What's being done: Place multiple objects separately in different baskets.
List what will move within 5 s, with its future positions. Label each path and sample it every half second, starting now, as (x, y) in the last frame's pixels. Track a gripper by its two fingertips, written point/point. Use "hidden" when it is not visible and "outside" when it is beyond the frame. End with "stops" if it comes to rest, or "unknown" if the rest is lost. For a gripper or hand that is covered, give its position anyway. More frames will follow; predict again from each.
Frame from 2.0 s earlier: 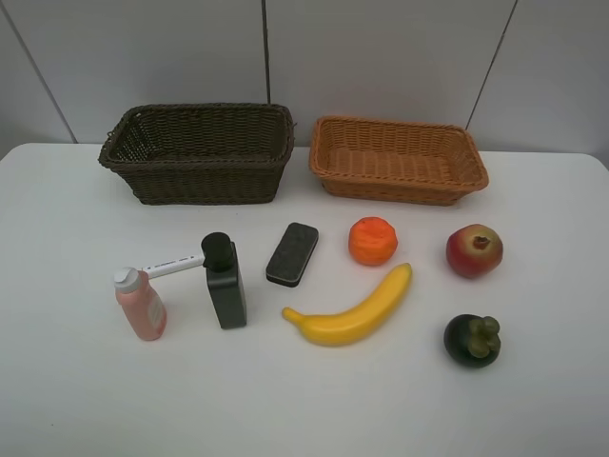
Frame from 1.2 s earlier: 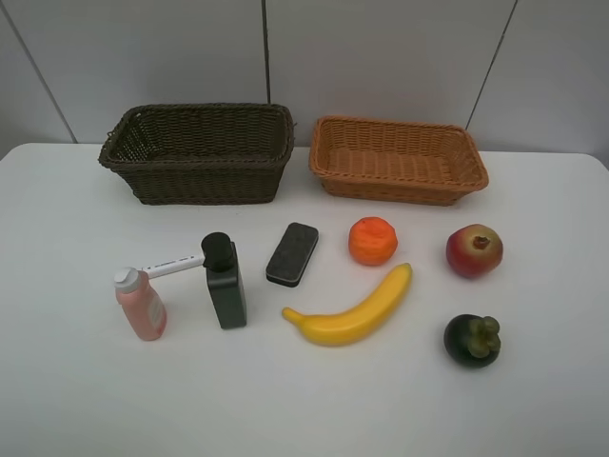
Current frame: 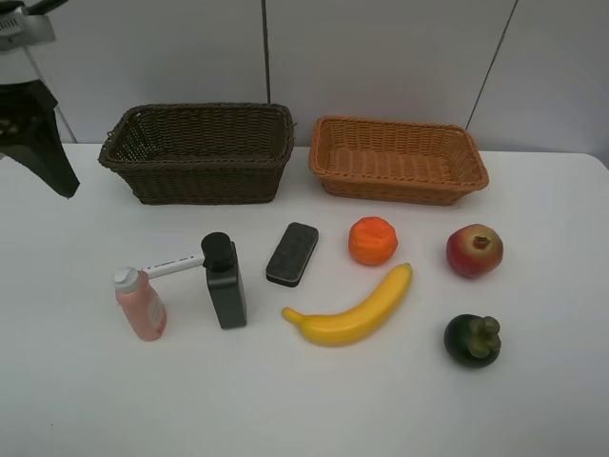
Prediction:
dark rectangular bottle: (224, 281) (224, 281) (224, 281) (224, 281) (224, 281) (224, 282) (222, 283) (224, 265) (205, 167) (153, 82) (175, 134)
left gripper: (0, 202)/(70, 197) (117, 195)/(199, 177) (172, 257)/(255, 255) (183, 267)/(257, 269) (194, 274)/(265, 276) (204, 282)/(256, 285) (204, 282)/(252, 286) (205, 261)/(256, 263) (184, 153)/(230, 151) (133, 60)/(164, 56) (155, 108)/(183, 104)

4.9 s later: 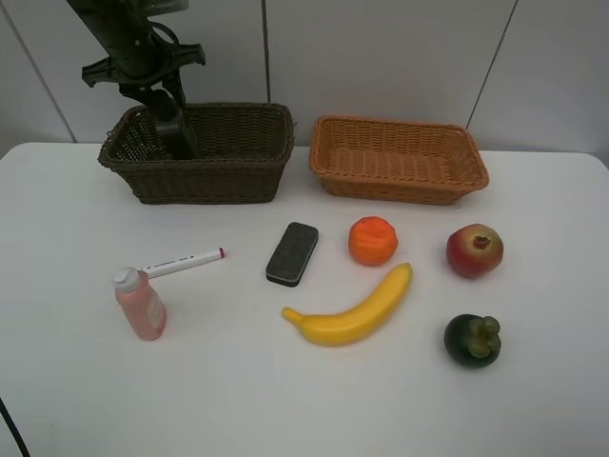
dark rectangular bottle: (174, 133) (182, 136) (189, 138) stops
pink bottle with white cap: (141, 305) (141, 305) (141, 305) (141, 305) (141, 305) (141, 305) (141, 305) (141, 305) (141, 307) (142, 286) (141, 215)
left gripper: (159, 111)/(184, 108) (134, 93)/(178, 85) (111, 73)/(174, 59) (51, 134)/(127, 117) (12, 278)/(101, 273) (39, 294)/(126, 295) (71, 303)/(150, 301) (94, 314)/(167, 314) (112, 319)/(164, 319) (124, 298)/(157, 298) (124, 227)/(157, 226)

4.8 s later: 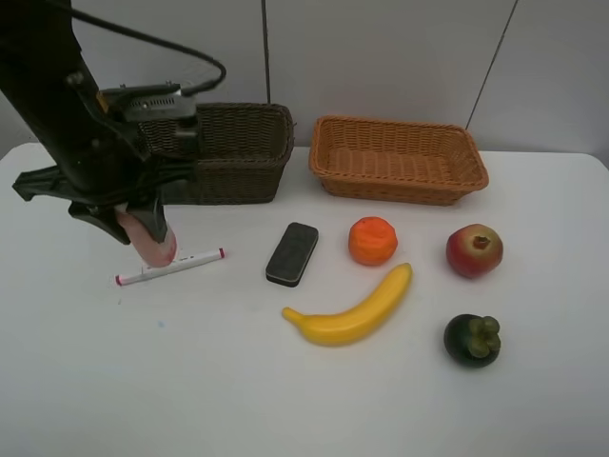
pink bottle with white cap: (145, 230) (134, 182) (123, 134) (138, 135) (160, 153) (170, 161) (170, 161) (170, 161) hidden hidden hidden
white marker with red ends: (170, 267) (170, 267) (170, 267) (170, 267) (170, 267) (170, 267) (170, 267) (170, 267) (182, 241) (194, 214) (227, 147)
left gripper: (127, 244)/(161, 242) (118, 192)/(148, 191) (109, 141)/(135, 141) (104, 122)/(143, 126) (101, 114)/(156, 122) (112, 141)/(166, 157) (136, 199)/(171, 228) (160, 258)/(177, 299) (173, 233)/(189, 265) (185, 206)/(202, 226) (220, 143)/(235, 156)

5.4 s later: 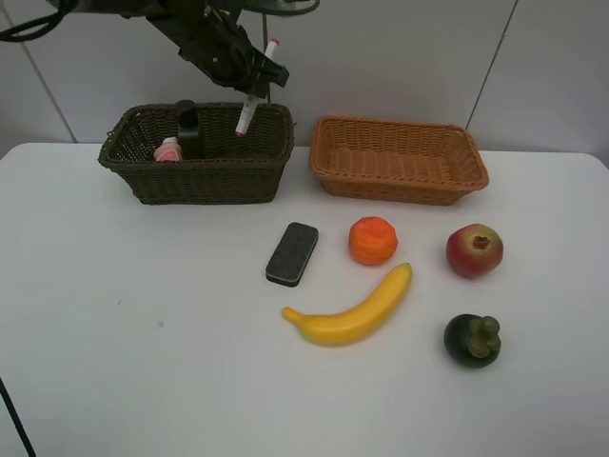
white marker with red ends: (257, 88) (248, 145) (241, 151) stops
black board eraser: (292, 254) (292, 254) (292, 254) (292, 254) (292, 254) (292, 254) (292, 255) (292, 256) (275, 195) (254, 122) (234, 144)
left gripper: (251, 88)/(264, 97) (220, 102)/(265, 113) (218, 137)/(278, 150) (246, 193)/(308, 211) (273, 241)/(331, 262) (271, 248)/(326, 268) (266, 243)/(317, 260) (274, 255)/(311, 267) (258, 196)/(292, 200) (236, 122)/(271, 118) (207, 125)/(250, 119)

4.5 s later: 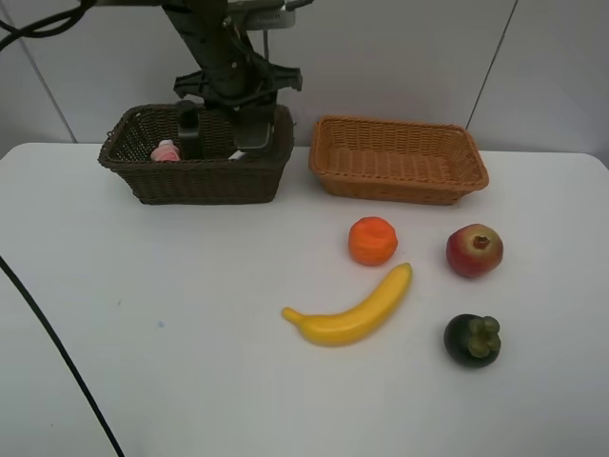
black board eraser: (255, 121) (234, 143) (219, 160) stops
left gripper: (237, 122)/(272, 118) (208, 125)/(251, 119) (162, 129)/(217, 121) (73, 162)/(129, 153) (5, 259)/(10, 248) outside outside outside outside outside outside

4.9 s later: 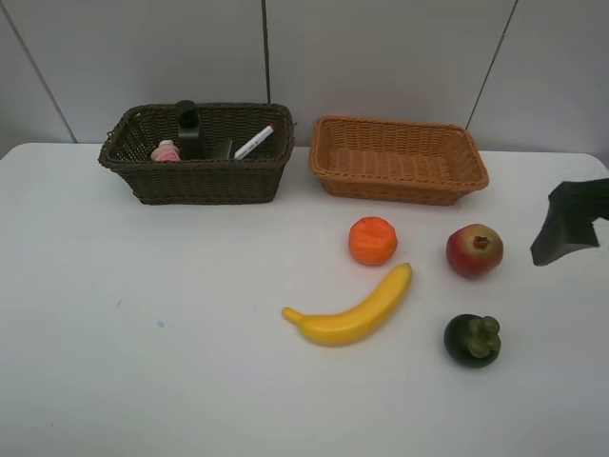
dark mangosteen: (472, 341) (472, 341) (472, 341) (472, 341) (472, 341) (480, 333) (475, 221) (453, 164) (423, 143) (367, 148) (346, 148)
right gripper: (536, 264)/(607, 267) (496, 293)/(571, 293) (456, 322)/(533, 319) (440, 338)/(516, 335) (439, 355)/(507, 353) (447, 352)/(507, 349) (443, 237)/(499, 234) (432, 172)/(486, 171) (424, 144)/(479, 143) (441, 150)/(507, 151) (450, 200)/(519, 198)

